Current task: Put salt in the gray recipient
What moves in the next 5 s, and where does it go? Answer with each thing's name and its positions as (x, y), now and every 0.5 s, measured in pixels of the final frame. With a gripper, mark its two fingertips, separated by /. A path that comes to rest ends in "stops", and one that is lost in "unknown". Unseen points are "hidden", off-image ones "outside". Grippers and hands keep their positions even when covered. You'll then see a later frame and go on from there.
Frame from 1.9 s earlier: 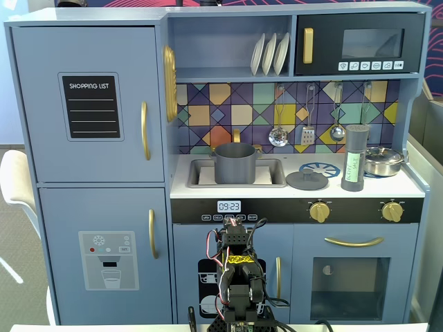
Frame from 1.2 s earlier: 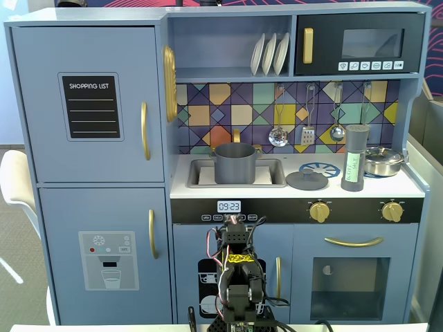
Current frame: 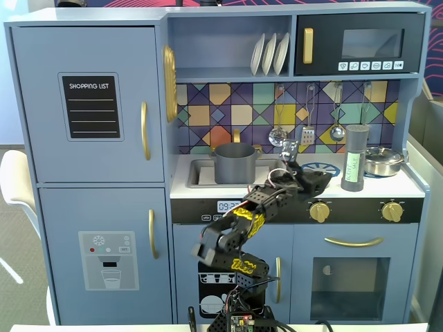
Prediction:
gray salt shaker with green label: (355, 158) (355, 158) (355, 158) (355, 158) (353, 153) (345, 128) (235, 123) (210, 116) (213, 108) (217, 105) (225, 120)
black robot gripper: (325, 173)/(332, 175) (334, 162)/(349, 162) (343, 156)/(364, 155) (347, 153)/(371, 154) (346, 147)/(371, 148) (336, 123)/(362, 125) (239, 134)/(234, 109) (209, 129)/(221, 107) (210, 120)/(223, 99) (212, 117)/(227, 97) (219, 130)/(234, 112)

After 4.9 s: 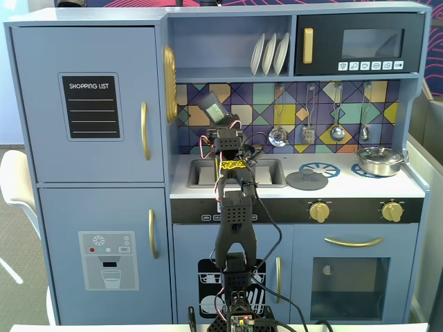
gray salt shaker with green label: (226, 123) (218, 106) (222, 114) (225, 122) (246, 114) (291, 111) (338, 125) (347, 143) (351, 153) (351, 155) (351, 156)
black robot gripper: (220, 133)/(236, 115) (213, 118)/(228, 101) (216, 126)/(232, 107) (219, 133)/(236, 114) (241, 110)/(257, 114) (284, 100)/(303, 112) (328, 118)/(353, 117) (338, 136)/(362, 136) (342, 145)/(366, 146) (342, 148)/(366, 149) (341, 150)/(367, 151)

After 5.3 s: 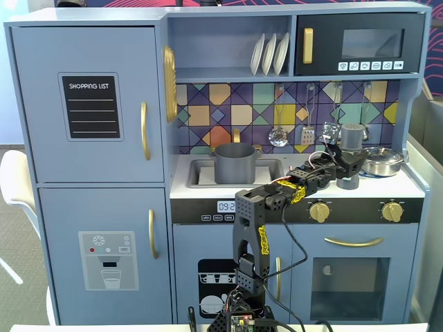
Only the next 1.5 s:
black robot gripper: (341, 150)/(367, 151) (271, 174)/(284, 178) (235, 217)/(241, 217) (235, 232)/(240, 232)

